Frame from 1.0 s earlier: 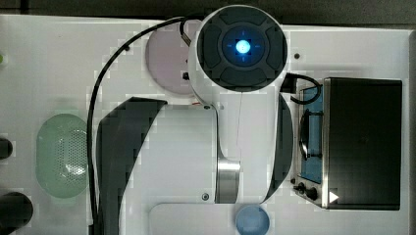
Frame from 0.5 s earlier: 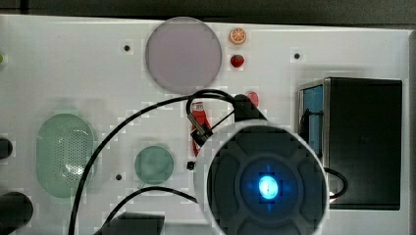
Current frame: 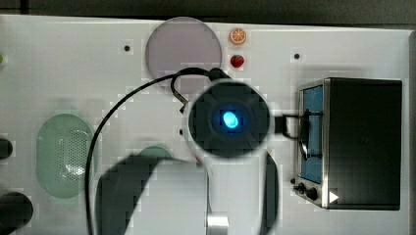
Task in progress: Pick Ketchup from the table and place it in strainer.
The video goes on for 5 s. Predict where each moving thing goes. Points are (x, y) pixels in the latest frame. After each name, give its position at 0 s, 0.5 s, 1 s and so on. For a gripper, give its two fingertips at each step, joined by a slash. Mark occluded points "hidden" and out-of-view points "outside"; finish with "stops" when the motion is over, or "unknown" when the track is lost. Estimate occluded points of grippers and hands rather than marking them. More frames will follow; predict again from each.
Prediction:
red ketchup bottle: (203, 131) hidden hidden hidden hidden hidden hidden (134, 109) (68, 141) (67, 151) (73, 154)
gripper: (230, 147)/(197, 119) (219, 149)/(188, 139) (217, 134)/(188, 134) (218, 135)/(191, 138) (214, 139)/(189, 142) (213, 145)/(194, 148) (212, 129)/(189, 133) (136, 118)/(108, 122) (71, 156)/(46, 159) (64, 163)/(40, 165) (77, 162)/(46, 163)

